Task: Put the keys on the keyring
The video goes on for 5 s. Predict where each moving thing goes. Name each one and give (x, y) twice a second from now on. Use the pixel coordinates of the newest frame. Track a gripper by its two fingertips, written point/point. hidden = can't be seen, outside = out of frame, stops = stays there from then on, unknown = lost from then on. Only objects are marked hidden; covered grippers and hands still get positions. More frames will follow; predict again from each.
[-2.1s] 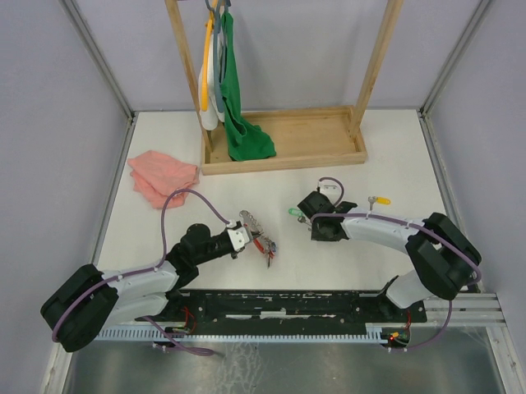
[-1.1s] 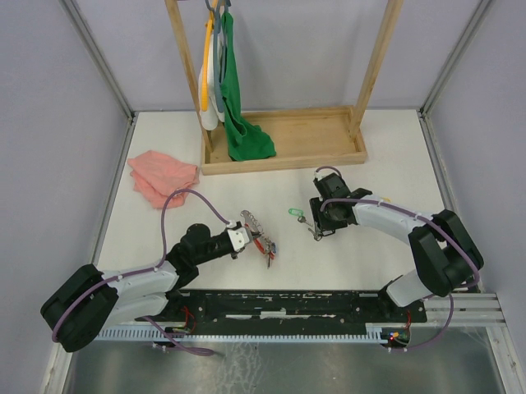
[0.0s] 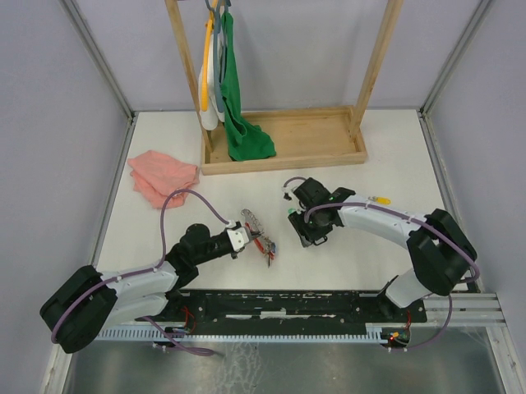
key with black tag: (317, 240) (317, 240) (320, 238) (340, 217) (342, 224) (323, 231) (319, 231) (315, 232) (308, 234) (302, 235) (310, 232)
robot's right gripper: (304, 245)/(314, 238) (309, 247)/(313, 243) (313, 240)/(313, 240) (343, 212)/(343, 212) (337, 231)/(337, 231) (316, 230)/(316, 230) (310, 219)/(324, 222) (312, 229)/(334, 226) (300, 236)/(321, 232) (296, 238)/(314, 231) (304, 229)/(313, 223)

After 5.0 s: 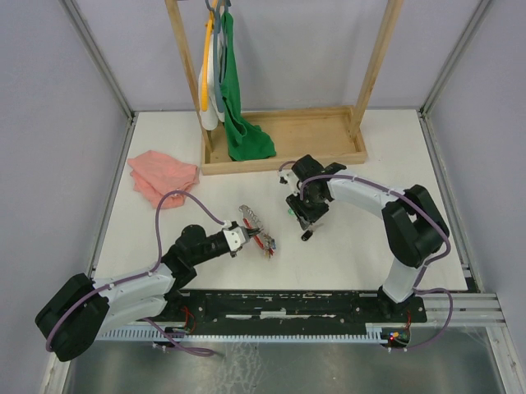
key with black tag: (310, 232) (309, 233) (308, 235) (300, 230) (281, 220) (275, 217) (280, 220) (296, 235) (298, 238) (298, 238) (305, 235)
robot's right gripper: (303, 227)/(312, 221) (305, 234)/(310, 229) (304, 235)/(310, 228) (305, 230)/(307, 228) (303, 224)/(303, 224) (274, 212)/(281, 207) (279, 214)/(283, 211) (300, 227)/(308, 223) (295, 235)/(300, 231) (297, 235)/(299, 233) (305, 229)/(305, 229)

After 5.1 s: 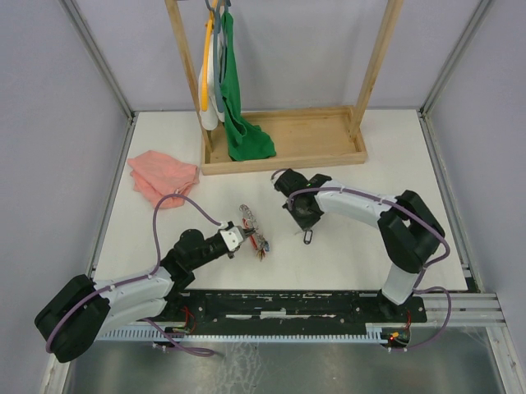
key with black tag: (306, 235) (339, 213) (328, 230) (311, 236) (306, 233) (306, 233) (306, 235) (307, 242) stops
robot's right gripper: (310, 226)/(310, 226) (341, 209)/(341, 209) (320, 235)/(320, 235) (301, 234)/(301, 234) (295, 222)/(308, 222) (302, 219)/(306, 216) (303, 225)/(306, 223) (308, 239)/(313, 236) (296, 237)/(303, 232) (297, 240)/(302, 237) (301, 240)/(303, 239)

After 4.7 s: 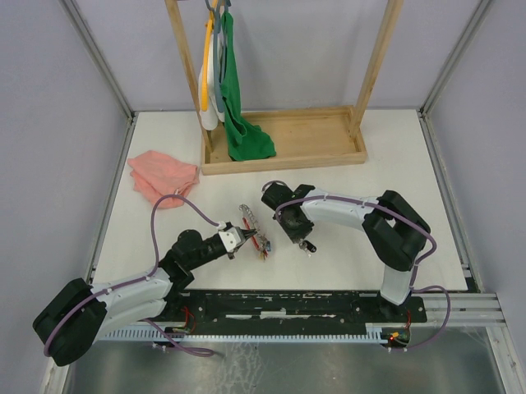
key with black tag: (307, 246) (309, 244) (305, 237) (301, 240) (302, 241) (302, 241) (302, 241) (297, 234) (290, 223) hidden hidden
robot's left gripper: (256, 231)/(256, 231) (256, 231)/(256, 231) (259, 232)/(259, 232) (258, 232)/(258, 232) (258, 232)/(258, 232) (258, 233)/(258, 233) (258, 234)/(258, 234) (258, 234)/(258, 234) (261, 235)/(261, 235) (265, 234)/(265, 234) (266, 237)/(266, 237)
robot's right gripper: (298, 240)/(302, 237) (303, 239)/(303, 239) (299, 235)/(299, 235) (291, 235)/(291, 235) (292, 236)/(297, 233) (295, 240)/(299, 237) (294, 239)/(296, 237) (295, 237)/(295, 237) (292, 223)/(292, 223) (287, 231)/(287, 231) (280, 236)/(280, 236)

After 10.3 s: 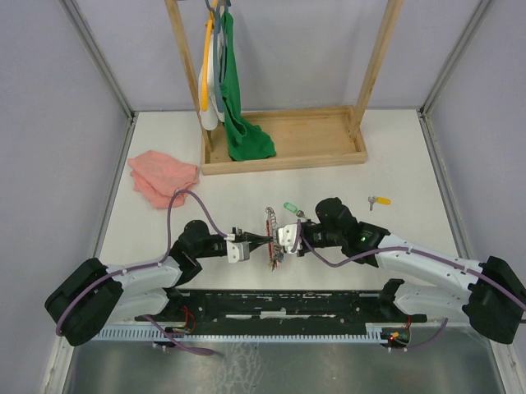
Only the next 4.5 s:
robot's left gripper: (273, 239)/(273, 239) (273, 239)/(273, 239) (272, 239)/(272, 239) (270, 237)/(270, 237) (267, 231)/(267, 231) (268, 229)/(268, 231) (272, 228)/(274, 234) (279, 233)/(280, 239) stops

